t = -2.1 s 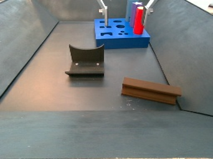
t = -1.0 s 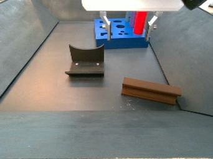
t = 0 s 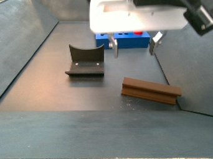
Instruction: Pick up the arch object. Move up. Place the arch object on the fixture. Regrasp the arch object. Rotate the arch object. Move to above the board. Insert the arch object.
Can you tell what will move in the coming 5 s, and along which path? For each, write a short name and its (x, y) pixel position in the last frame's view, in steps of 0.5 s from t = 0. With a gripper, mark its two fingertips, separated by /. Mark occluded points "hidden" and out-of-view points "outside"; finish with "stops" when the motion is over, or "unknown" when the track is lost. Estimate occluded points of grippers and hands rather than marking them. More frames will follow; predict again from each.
brown arch block: (150, 91) (150, 91) (150, 91) (151, 92) (152, 92) (152, 92) (153, 91) (155, 86) (161, 71) (166, 53) (162, 32)
gripper: (118, 54)/(149, 53) (120, 74)/(147, 67) (122, 89)/(141, 76) (128, 98)/(142, 82) (134, 94)/(139, 86) (133, 94)/(138, 86) (135, 94)/(140, 86) (135, 88)/(141, 80) (138, 75)/(145, 67) (143, 56)/(150, 49) (138, 35)/(147, 30)

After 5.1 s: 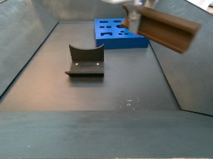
brown arch block: (161, 28) (133, 19) (108, 16) (90, 15) (85, 18) (87, 20) (88, 26) (87, 39) (87, 47) stops
gripper: (132, 31)/(142, 27) (111, 21)/(125, 20) (96, 15)/(110, 16) (85, 13)/(97, 13) (81, 11)/(93, 12) (81, 9)/(93, 9) (82, 12)/(94, 11) (83, 33)/(93, 33) (83, 37)/(93, 38) (76, 37)/(100, 37) (73, 18)/(98, 19)

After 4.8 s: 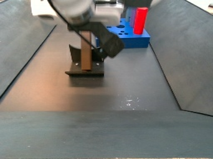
gripper: (74, 27)/(99, 28) (70, 5)/(98, 6) outside outside outside outside outside outside outside (70, 1)/outside (73, 23)/(99, 21)

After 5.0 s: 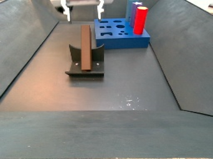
brown arch block: (86, 48) (86, 48) (87, 45) (98, 33) (111, 18) (130, 12) (134, 13) (134, 14) (133, 16) (132, 16) (131, 29)
gripper: (73, 23)/(99, 21) (75, 38)/(99, 37) (84, 38)/(94, 37) (92, 24)/(105, 23) (103, 4)/(118, 4) outside outside outside outside outside (128, 16)/(140, 16)

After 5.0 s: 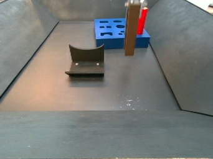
brown arch block: (131, 29) (128, 45) stops
gripper: (128, 16)/(140, 16) (124, 36)/(136, 36) (124, 37)/(135, 37) (124, 37)/(135, 37) (117, 27)/(144, 27) (119, 15)/(148, 16) (120, 14)/(147, 19) (123, 13)/(145, 20) (127, 12)/(141, 21) (130, 12)/(137, 22) (130, 24)/(134, 35)

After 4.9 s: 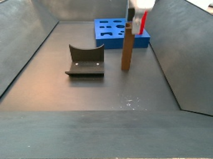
brown arch block: (128, 46) (128, 45) (129, 35) (131, 18) (133, 5) hidden hidden hidden hidden (111, 0) (105, 2)
gripper: (130, 20)/(135, 30) (129, 35)/(131, 43) (131, 24)/(133, 29) (133, 1)/(136, 4) outside outside outside outside outside outside outside

